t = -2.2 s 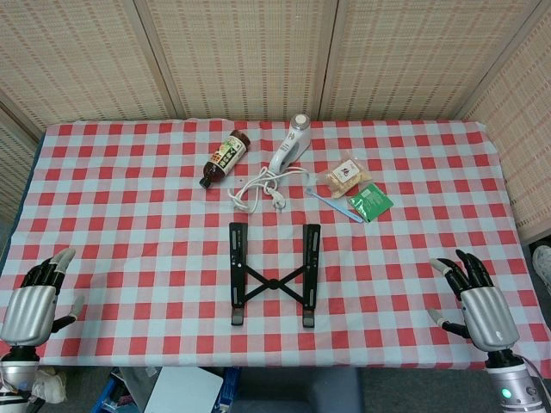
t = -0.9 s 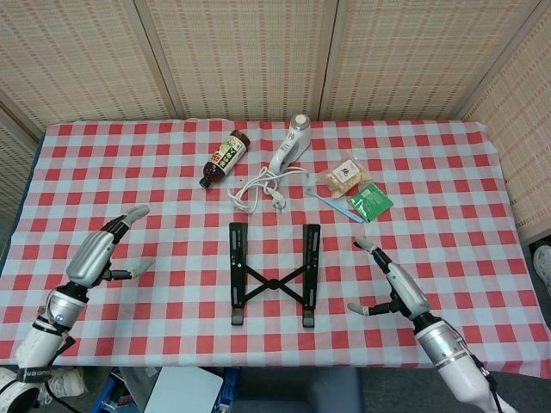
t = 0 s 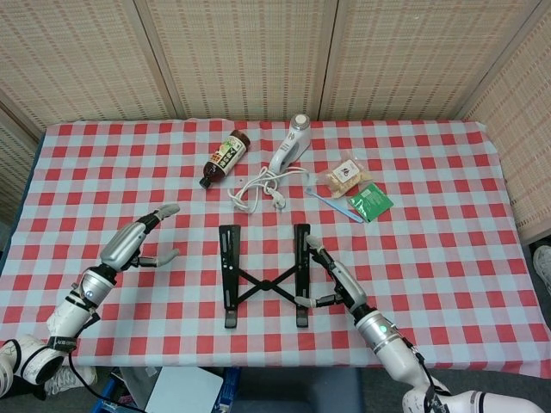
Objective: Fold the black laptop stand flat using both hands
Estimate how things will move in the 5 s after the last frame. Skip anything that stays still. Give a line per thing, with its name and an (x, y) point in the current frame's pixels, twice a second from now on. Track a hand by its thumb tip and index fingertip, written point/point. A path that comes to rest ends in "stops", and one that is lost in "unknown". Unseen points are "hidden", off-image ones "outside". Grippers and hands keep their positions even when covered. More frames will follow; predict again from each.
black folding laptop stand: (265, 275) (252, 281) (251, 281) (249, 283) (246, 288) (244, 292) stops
left robot hand: (178, 250)/(179, 207) (179, 249)/(180, 209) (197, 244)/(205, 222) (201, 253)/(213, 248) (194, 279)/(209, 280) (183, 308)/(200, 306) (183, 310)/(199, 311) (184, 310)/(200, 310) (183, 309)/(199, 307) (180, 312)/(197, 300) (184, 328)/(201, 298)
right robot hand: (295, 299)/(307, 237) (301, 302)/(310, 241) (294, 291)/(300, 233) (288, 301)/(289, 236) (288, 319)/(281, 248) (289, 339)/(275, 266) (287, 348)/(272, 279) (291, 355)/(277, 289) (294, 360)/(277, 294) (299, 351)/(284, 281) (305, 329)/(294, 256)

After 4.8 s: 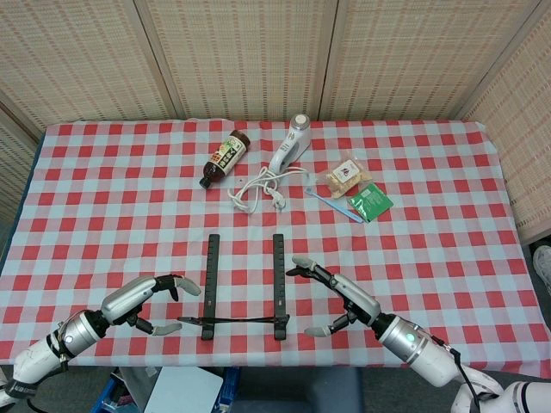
left robot hand: (181, 325)/(200, 293) (188, 332)/(204, 306) (207, 333)/(214, 315) (205, 328)/(210, 314) (204, 327)/(208, 315) stops
right robot hand: (305, 331)/(293, 258) (307, 325)/(295, 252) (308, 324)/(299, 252) (308, 324)/(299, 252) (309, 324)/(299, 252) (310, 324)/(300, 252) (310, 324)/(300, 255) (310, 329)/(297, 268) (302, 329)/(292, 289) (284, 332)/(280, 307) (284, 331)/(282, 312)

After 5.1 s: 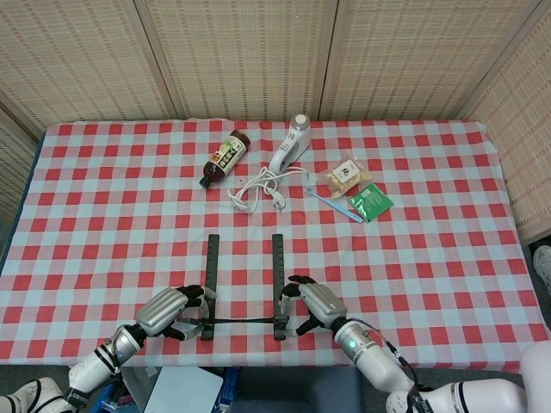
left robot hand: (203, 326)/(206, 318) (203, 326)/(206, 318) (203, 326)/(206, 317) (199, 327)/(208, 306) (195, 328)/(211, 288) (182, 319)/(197, 274) (169, 295)/(186, 250) (175, 276)/(195, 235) (192, 267)/(217, 230) (201, 262)/(224, 230) (204, 266)/(228, 231)
right robot hand: (285, 331)/(283, 313) (281, 327)/(283, 316) (279, 326)/(281, 315) (275, 326)/(274, 297) (269, 325)/(262, 266) (272, 290)/(277, 227) (286, 266)/(296, 201) (283, 273)/(280, 225) (266, 288)/(246, 273) (268, 290)/(247, 275) (271, 293)/(249, 276)

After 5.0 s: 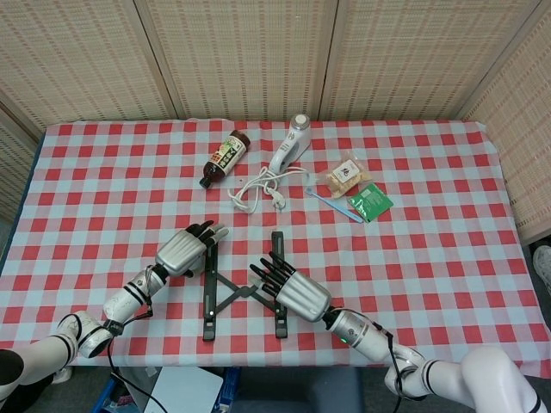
left robot hand: (204, 266)/(228, 231) (206, 267)/(229, 231) (204, 268)/(227, 231) (207, 269)/(229, 234) (213, 273)/(233, 234) (208, 270)/(226, 229) (186, 261)/(201, 218) (177, 260)/(191, 217) (173, 258)/(186, 215) stops
right robot hand: (271, 293)/(249, 276) (267, 295)/(244, 280) (264, 295)/(242, 279) (260, 294)/(235, 279) (255, 294)/(229, 276) (250, 298)/(220, 284) (251, 304)/(219, 297) (257, 308)/(217, 305) (261, 309)/(218, 310) (259, 309)/(221, 310) (256, 309)/(226, 311)

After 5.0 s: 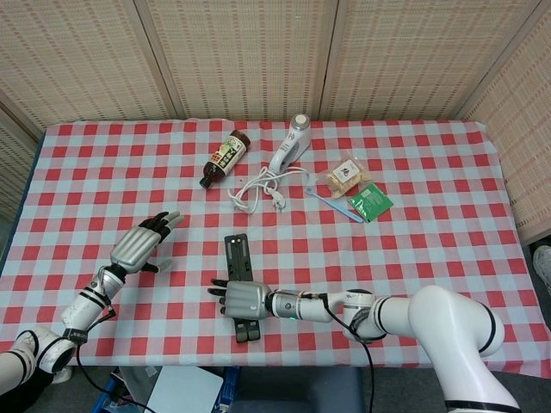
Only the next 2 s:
left robot hand: (171, 260)/(183, 217) (170, 257)/(183, 214) (151, 253)/(158, 207) (121, 262)/(120, 213) (103, 275)/(96, 225)
right robot hand: (256, 309)/(226, 311) (254, 306)/(208, 303) (285, 280)/(251, 257) (357, 273)/(336, 232) (402, 281)/(394, 236)

